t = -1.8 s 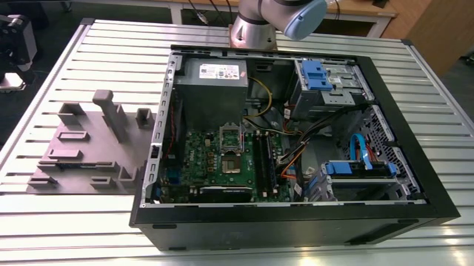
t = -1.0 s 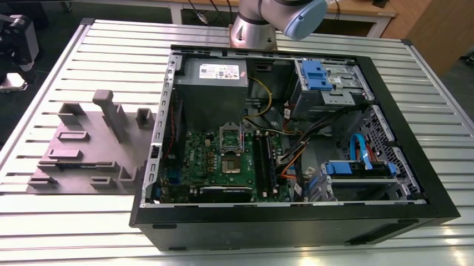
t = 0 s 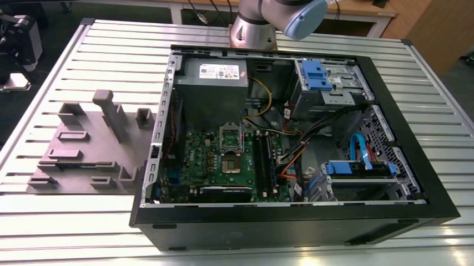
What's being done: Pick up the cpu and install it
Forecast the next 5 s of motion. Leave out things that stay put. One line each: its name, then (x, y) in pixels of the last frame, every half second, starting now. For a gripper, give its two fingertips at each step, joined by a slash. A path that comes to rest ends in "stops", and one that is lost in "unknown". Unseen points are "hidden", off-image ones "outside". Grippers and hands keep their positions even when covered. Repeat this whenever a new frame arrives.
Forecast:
silver square CPU: (16, 82) (25, 82) (33, 82) (40, 82) (45, 82) (49, 82) (53, 83) (54, 83) (55, 83) (60, 83) (67, 83)
gripper: (36, 89)/(10, 90) (43, 89)/(16, 90) (52, 89)/(26, 90) (59, 89)/(33, 90) (63, 89)/(37, 90) (67, 89)/(41, 90) (71, 89)/(45, 90) (71, 89)/(46, 90) (72, 89)/(46, 90) (74, 89)/(49, 90) (80, 89)/(55, 90)

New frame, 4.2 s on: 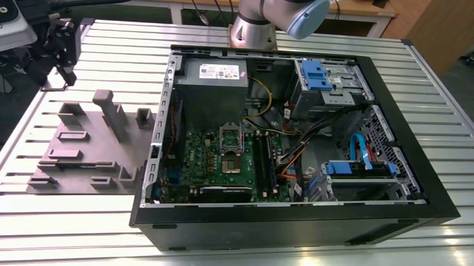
silver square CPU: (56, 83) (63, 83) (70, 83) (78, 84) (85, 84) (94, 85) (104, 86) (112, 86) (120, 87) (128, 87) (136, 87)
gripper: (72, 89)/(47, 90) (77, 89)/(51, 90) (84, 90)/(58, 90) (93, 90)/(68, 91) (101, 90)/(77, 91) (111, 90)/(86, 91) (120, 91)/(95, 91) (129, 91)/(104, 92) (134, 91)/(110, 92) (142, 91)/(118, 92) (149, 91)/(125, 92)

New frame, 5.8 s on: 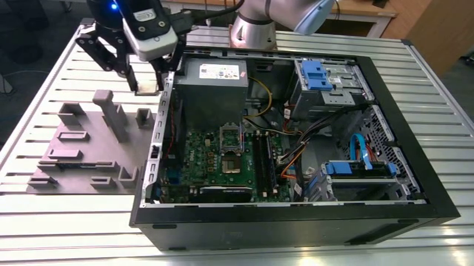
silver square CPU: (147, 87) (156, 88) (165, 88) (174, 88) (184, 89) (193, 89) (205, 90) (220, 91) (221, 91) (222, 93) (222, 97)
gripper: (161, 92)/(137, 92) (170, 92)/(146, 93) (178, 92)/(155, 93) (187, 92)/(164, 93) (196, 92)/(173, 93) (206, 93)/(183, 93) (217, 93)/(194, 93) (231, 94)/(209, 94) (234, 94)/(211, 94) (234, 95)/(211, 95) (235, 99)/(212, 99)

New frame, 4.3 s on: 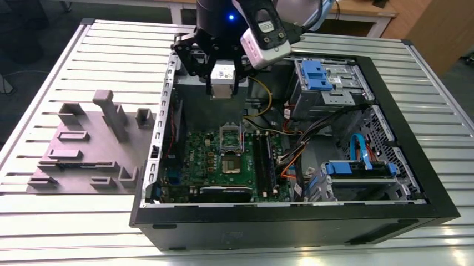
silver square CPU: (222, 92) (222, 96) (222, 100) (222, 104) (222, 108) (223, 110) (225, 112) (226, 113) (227, 113) stops
gripper: (234, 94)/(211, 94) (234, 97)/(212, 97) (234, 102)/(212, 102) (234, 106)/(213, 107) (234, 110)/(213, 111) (235, 112)/(214, 113) (237, 114)/(216, 115) (238, 115)/(217, 116) stops

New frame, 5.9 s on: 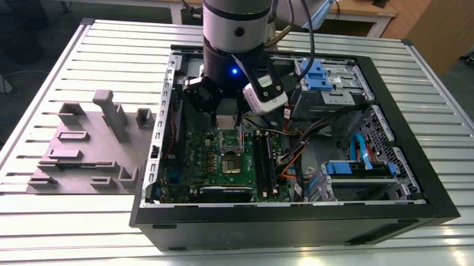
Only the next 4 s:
silver square CPU: (226, 123) (226, 125) (226, 127) (226, 129) (226, 130) (225, 132) (225, 133) (225, 136) (225, 139)
gripper: (238, 125)/(217, 126) (237, 128)/(217, 129) (237, 129)/(217, 130) (237, 130)/(217, 130) (237, 130)/(217, 131) (237, 132)/(217, 132) (237, 135)/(217, 136) (237, 139)/(217, 140) (237, 141)/(217, 142)

